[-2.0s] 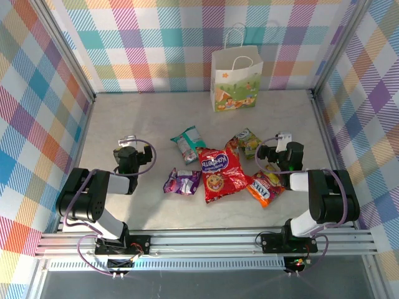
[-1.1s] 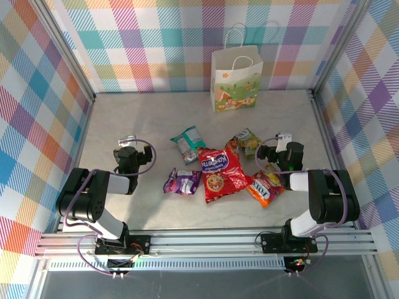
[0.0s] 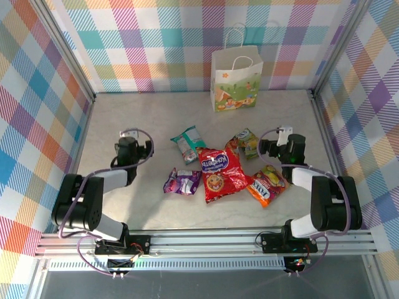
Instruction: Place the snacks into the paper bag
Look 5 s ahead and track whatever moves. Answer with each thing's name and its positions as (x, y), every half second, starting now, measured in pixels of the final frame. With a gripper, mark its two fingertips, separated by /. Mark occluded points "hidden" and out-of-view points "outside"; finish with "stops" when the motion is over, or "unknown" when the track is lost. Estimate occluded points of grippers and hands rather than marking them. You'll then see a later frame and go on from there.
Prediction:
printed paper bag: (236, 78) (236, 78) (236, 78) (236, 78) (236, 78) (236, 78) (233, 79) (221, 82) (206, 91) (186, 93) (174, 91)
robot's left gripper: (125, 143)/(147, 141) (125, 124)/(148, 121) (129, 123)/(151, 120) (129, 125)/(150, 122) (131, 126)/(153, 123) (133, 125)/(154, 121) (133, 126)/(154, 122) (133, 127)/(154, 123) (128, 126)/(150, 121) (122, 126)/(145, 120) (120, 127)/(142, 120)
robot's right gripper: (262, 139)/(282, 139) (264, 125)/(285, 126) (258, 90)/(279, 89) (245, 82)/(265, 81) (244, 65)/(263, 65) (239, 66)/(250, 64) (243, 63)/(243, 63) (226, 68)/(226, 68) (203, 69)/(204, 69) (177, 79)/(178, 78) (166, 97)/(167, 97)

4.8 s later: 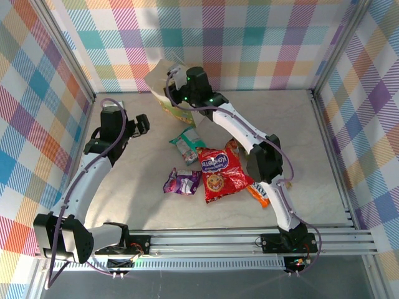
printed paper bag: (176, 93) (170, 87) (169, 89) (169, 90) (171, 91) (171, 92) (172, 93) (168, 101) (162, 114) (155, 123) (148, 131)
robot's left gripper: (119, 126)/(142, 120) (123, 123)/(144, 116) (128, 96)/(148, 89) (136, 99)/(153, 93) (139, 102)/(154, 96) (142, 97)/(150, 94) (146, 94)/(146, 94) (143, 93)/(143, 93) (132, 111)/(132, 111) (124, 126)/(124, 126) (121, 144)/(121, 144)
robot's right gripper: (165, 89)/(165, 88) (173, 96)/(173, 96) (181, 89)/(181, 89) (184, 95)/(184, 95) (185, 92)/(185, 92) (186, 95)/(186, 95) (182, 97)/(193, 90) (192, 100)/(205, 88) (211, 111)/(225, 99) (219, 119)/(234, 107) (221, 120)/(236, 109)

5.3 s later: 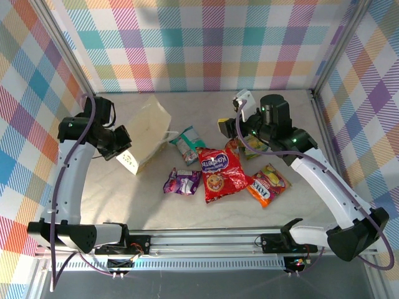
printed paper bag: (144, 135) (146, 140) stops
robot's left gripper: (127, 148)/(127, 148) (134, 147)/(134, 147) (135, 150)/(139, 146) (122, 153)/(133, 145) (105, 152)/(121, 147) (109, 132)/(126, 131) (112, 136)/(127, 134) (121, 132)/(123, 132) (127, 132)/(127, 132) (129, 129)/(130, 129) (128, 131)/(131, 130)
robot's right gripper: (220, 120)/(235, 110) (219, 121)/(234, 111) (219, 121)/(233, 112) (218, 122)/(234, 113) (218, 121)/(235, 112) (224, 122)/(242, 113) (227, 123)/(246, 114) (227, 123)/(246, 115) (228, 125)/(247, 116) (229, 131)/(247, 124) (221, 147)/(236, 144)

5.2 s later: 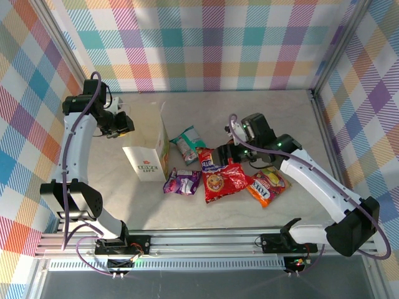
purple snack packet: (182, 182) (182, 182) (182, 182) (182, 182) (182, 182) (182, 182) (182, 182) (186, 182) (190, 184) (191, 171) (192, 161)
robot's right gripper: (213, 158)/(227, 154) (192, 180)/(207, 177) (185, 187)/(200, 185) (183, 189)/(199, 188) (187, 188)/(204, 187) (186, 188)/(203, 187) (185, 187)/(199, 187) (196, 189)/(198, 188) (202, 186)/(202, 186) (199, 170)/(199, 170) (199, 158)/(199, 158)

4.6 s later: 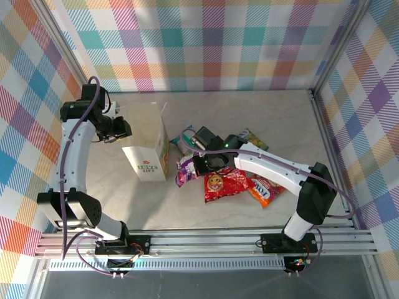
purple snack packet: (191, 169) (192, 160) (193, 151) (193, 139) (191, 127) (179, 120) (157, 115) (141, 110) (134, 110) stops
robot's left gripper: (123, 137)/(128, 135) (120, 134)/(129, 131) (116, 126)/(127, 122) (118, 119)/(124, 116) (115, 118)/(119, 116) (117, 122)/(120, 120) (118, 125)/(121, 122) (118, 126)/(122, 123) (116, 127)/(119, 125) (115, 130)/(118, 127) (113, 132)/(117, 129)
robot's right gripper: (199, 168)/(200, 168) (199, 156)/(199, 156) (204, 150)/(204, 150) (204, 136)/(204, 135) (202, 120)/(202, 120) (189, 113)/(190, 113) (169, 108)/(169, 108) (149, 102)/(150, 101) (139, 101)/(140, 101) stops

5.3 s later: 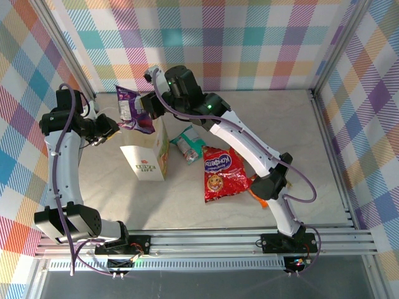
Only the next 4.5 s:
purple snack packet: (135, 111) (137, 117) (139, 122) (141, 133) (147, 148) (149, 154) stops
robot's right gripper: (141, 100)/(142, 100) (141, 106)/(141, 106) (144, 110)/(144, 110) (145, 124)/(145, 123) (150, 133)/(157, 128) (162, 135)/(171, 128) (182, 138)/(194, 130) (197, 142)/(210, 136) (207, 143)/(220, 141) (209, 147)/(223, 146)

